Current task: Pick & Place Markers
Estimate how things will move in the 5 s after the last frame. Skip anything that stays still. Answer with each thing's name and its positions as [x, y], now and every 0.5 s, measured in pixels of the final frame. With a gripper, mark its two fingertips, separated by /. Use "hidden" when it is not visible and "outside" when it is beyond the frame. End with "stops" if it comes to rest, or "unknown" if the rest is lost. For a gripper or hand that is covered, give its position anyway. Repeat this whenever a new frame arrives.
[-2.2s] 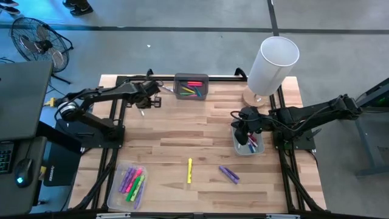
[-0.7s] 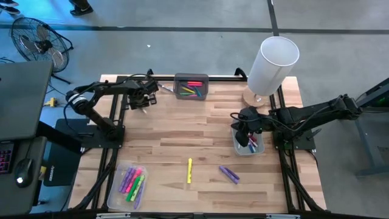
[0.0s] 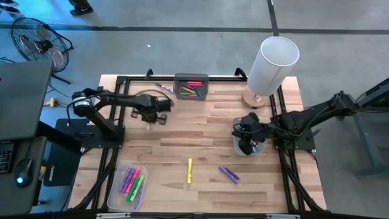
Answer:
white pen with red cap: [150, 120] [182, 136] [216, 122] [243, 127] [246, 131] [246, 131] hidden [246, 131] stops
purple highlighter: [228, 175] [228, 175] [228, 175] [228, 175] [228, 175] [228, 175] [228, 175] [228, 175] [228, 175] [224, 172] [209, 152]
robot's left gripper: [150, 124]/[151, 124] [180, 136]/[180, 136] [214, 127]/[214, 128] [239, 127]/[240, 127] [229, 122]/[229, 122] [203, 118]/[203, 118] [169, 128]/[169, 128] [158, 126]/[158, 126] [157, 127]/[157, 127] [157, 127]/[157, 127] [163, 122]/[164, 126]
robot's right gripper: [232, 134]/[232, 134] [240, 140]/[240, 140] [243, 142]/[243, 142] [245, 142]/[245, 142] [247, 143]/[247, 143] [245, 139]/[245, 139] [226, 136]/[226, 136] [215, 156]/[215, 156] [219, 170]/[223, 166] [219, 172]/[221, 169] [204, 150]/[205, 148]

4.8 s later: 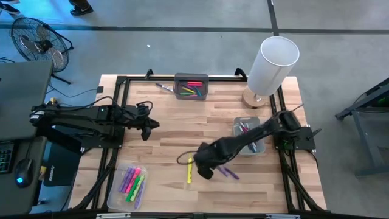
purple highlighter: [219, 168] [194, 129] [190, 121] [188, 115] [169, 123] [141, 154] hidden [126, 182] stops
robot's left gripper: [159, 124]/[159, 125] [177, 117]/[176, 126] [191, 117]/[188, 127] [197, 122]/[196, 125] [178, 119]/[179, 120] [142, 162]/[144, 163] [126, 188]/[129, 189] [133, 180]/[138, 183] [150, 140]/[152, 145] [161, 133]/[161, 133] [168, 140]/[168, 140]
robot's right gripper: [210, 164]/[212, 162] [191, 127]/[192, 125] [185, 112]/[186, 110] [185, 112]/[186, 109] [201, 110]/[204, 103] [214, 119]/[218, 112] [215, 124]/[218, 116] [221, 135]/[224, 128] [214, 149]/[218, 144] [219, 171]/[219, 171] [233, 177]/[234, 176]

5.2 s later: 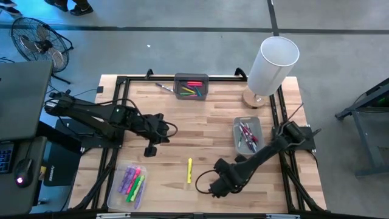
thin purple marker: hidden hidden hidden hidden [219, 136] [214, 134] [211, 132] [204, 117] [194, 96] [185, 85] [185, 86]
robot's left gripper: [170, 142]/[170, 142] [171, 146]/[171, 146] [175, 145]/[175, 145] [186, 147]/[186, 153] [207, 133]/[206, 143] [217, 130]/[217, 140] [217, 128]/[217, 134] [216, 127]/[216, 130] [201, 109]/[202, 111] [186, 84]/[187, 85] [182, 81]/[183, 84]
robot's right gripper: [230, 175]/[232, 173] [233, 175]/[236, 171] [233, 177]/[233, 176] [216, 161]/[217, 160] [219, 136]/[220, 135] [212, 133]/[213, 132] [210, 131]/[210, 129] [207, 124]/[208, 120] [213, 105]/[216, 98] [227, 102]/[232, 98] [231, 108]/[236, 105]

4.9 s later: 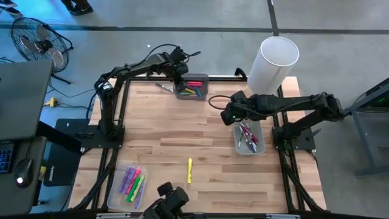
white pen with grey cap: [165, 88] [165, 88] [165, 88] [164, 88] [162, 92] [150, 110] [138, 132] [133, 147] hidden hidden hidden
robot's left gripper: [182, 81]/[183, 83] [179, 81]/[181, 83] [166, 79]/[166, 79] [168, 84]/[168, 84] [164, 90]/[164, 90] [162, 94]/[162, 95] [158, 101]/[158, 101] [146, 144]/[146, 145] [139, 151]/[140, 152] [131, 143]/[130, 150] [129, 147]/[127, 153]
robot's right gripper: [231, 108]/[236, 106] [231, 106]/[236, 103] [230, 105]/[236, 102] [229, 102]/[234, 100] [228, 103]/[233, 100] [228, 104]/[233, 101] [226, 110]/[231, 106] [218, 130]/[221, 125] [218, 137]/[220, 133] stops

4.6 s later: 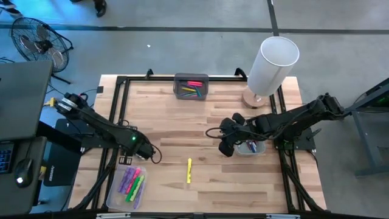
white pen with grey cap: hidden hidden hidden hidden hidden [140, 151] [145, 148] [150, 146] [155, 145] [165, 150] [174, 156]
robot's left gripper: [128, 144]/[127, 150] [129, 146]/[128, 152] [133, 148]/[132, 154] [131, 151]/[130, 157] [125, 146]/[126, 152] [132, 140]/[138, 142] [135, 142]/[141, 141] [139, 142]/[145, 140] [147, 133]/[152, 131] [154, 137]/[160, 136] [169, 135]/[174, 137]

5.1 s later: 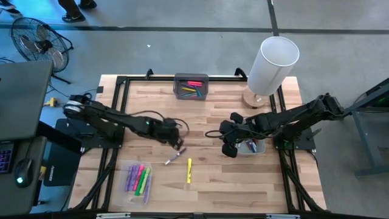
white pen with grey cap: [176, 156] [187, 169] [197, 182] [206, 193] [212, 202] [202, 193] [184, 186] [166, 183] [156, 183] stops
yellow highlighter: [190, 170] [198, 176] [206, 181] [214, 188] [223, 196] [221, 191] [219, 182] [214, 174] [210, 166] [205, 157] [197, 149]
robot's left gripper: [173, 137]/[177, 139] [180, 154]/[183, 159] [180, 157]/[183, 162] [174, 149]/[176, 152] [167, 144]/[167, 144] [170, 149]/[170, 149] [174, 152]/[174, 152] [176, 169]/[179, 173] [179, 173]/[182, 177] [186, 168]/[190, 171] [196, 144]/[199, 148]
robot's right gripper: [220, 139]/[221, 134] [219, 141]/[220, 137] [220, 145]/[221, 141] [241, 154]/[241, 154] [240, 205]/[240, 205] [223, 197]/[223, 197] [236, 190]/[236, 190] [250, 187]/[250, 187] [253, 176]/[253, 176] [250, 176]/[250, 176] [248, 178]/[248, 178]

